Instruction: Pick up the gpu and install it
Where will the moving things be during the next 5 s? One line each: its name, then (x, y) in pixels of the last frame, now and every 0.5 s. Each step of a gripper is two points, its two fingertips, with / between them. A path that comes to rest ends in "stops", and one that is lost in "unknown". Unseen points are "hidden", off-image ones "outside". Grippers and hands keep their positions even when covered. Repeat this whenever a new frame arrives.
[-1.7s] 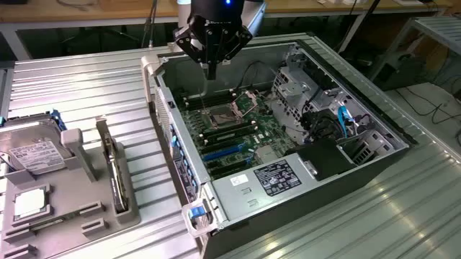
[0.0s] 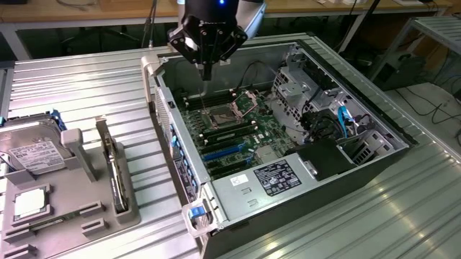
gripper: (206, 77)/(206, 77) (204, 77)/(204, 77) (203, 77)/(203, 77) (202, 78)/(202, 78) (201, 78)/(201, 78) (200, 78)/(200, 78) (199, 78)/(199, 78) (197, 78)/(197, 79) (195, 79)/(195, 79) (192, 80)/(192, 80) (189, 80)/(189, 80)

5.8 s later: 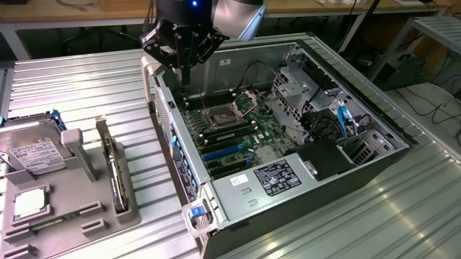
gripper: (185, 81)/(184, 81) (183, 82)/(182, 82) (180, 82)/(180, 82) (178, 83)/(178, 83) (176, 83)/(176, 83) (174, 83)/(174, 84) (172, 84)/(172, 84) (170, 84)/(170, 84) (168, 85)/(167, 85) (165, 86)/(165, 86) (163, 86)/(162, 87)

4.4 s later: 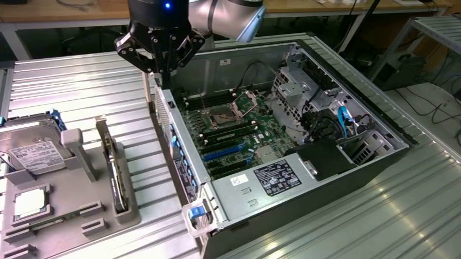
gripper: (166, 86)/(165, 86) (163, 86)/(163, 86) (161, 87)/(160, 87) (158, 88)/(157, 88) (154, 89)/(154, 89) (150, 90)/(150, 90) (147, 91)/(146, 91) (145, 92)/(145, 92) (144, 95)/(143, 95) (140, 98)/(140, 98) (135, 101)/(134, 101)

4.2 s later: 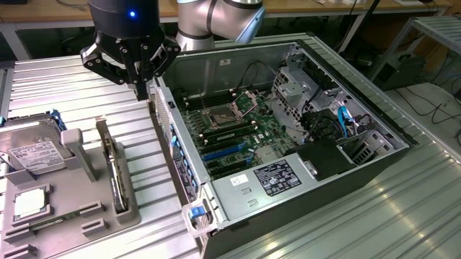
gripper: (143, 96)/(142, 96) (138, 100)/(138, 100) (133, 102)/(132, 102) (129, 106)/(128, 106) (122, 109)/(122, 109) (116, 113)/(116, 113) (108, 118)/(108, 118) (100, 122)/(100, 122) (96, 124)/(96, 124) stops

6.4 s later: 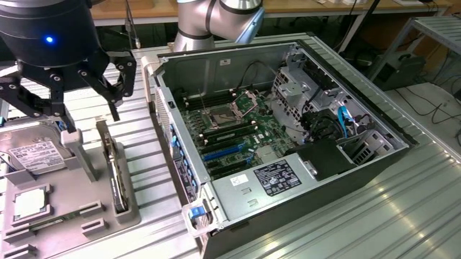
gripper: (113, 118)/(77, 127) (118, 109)/(67, 122) (118, 109)/(67, 122) (118, 110)/(68, 122) stops

